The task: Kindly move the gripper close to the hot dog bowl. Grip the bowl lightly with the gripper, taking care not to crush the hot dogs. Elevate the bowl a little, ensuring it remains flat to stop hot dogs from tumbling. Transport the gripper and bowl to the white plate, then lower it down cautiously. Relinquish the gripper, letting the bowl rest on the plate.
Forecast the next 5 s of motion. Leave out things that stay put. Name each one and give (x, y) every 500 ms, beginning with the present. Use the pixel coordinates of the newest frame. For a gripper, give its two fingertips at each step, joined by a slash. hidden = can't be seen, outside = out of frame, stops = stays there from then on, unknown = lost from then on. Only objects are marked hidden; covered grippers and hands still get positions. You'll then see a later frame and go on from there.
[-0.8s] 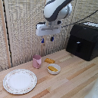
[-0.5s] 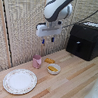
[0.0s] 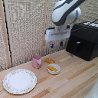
small white bowl: (54, 69) (54, 69) (54, 69) (54, 69) (54, 69) (54, 69) (55, 68) (55, 62) (54, 54) (45, 51) (33, 56)
golden hot dog: (53, 69) (53, 69) (53, 69) (53, 69) (53, 69) (53, 68) (54, 68) (54, 61) (53, 53) (44, 51) (32, 56)
gripper: (61, 45)/(53, 47) (64, 51)/(56, 52) (65, 57)/(57, 59) (65, 62)/(58, 64) (65, 66)/(58, 68) (64, 68)/(59, 69) (62, 67)/(61, 68) (61, 61)/(61, 61) (60, 53)/(59, 53) (52, 49)/(51, 49) (40, 54)/(40, 54)

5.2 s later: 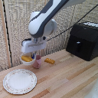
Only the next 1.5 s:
small white bowl: (28, 59) (26, 65) (23, 72) (21, 78)
golden hot dog: (27, 59) (25, 65) (22, 71) (20, 77)
gripper: (35, 56)/(34, 57) (27, 67)/(26, 67) (27, 75)/(26, 76) (27, 75)/(25, 75)

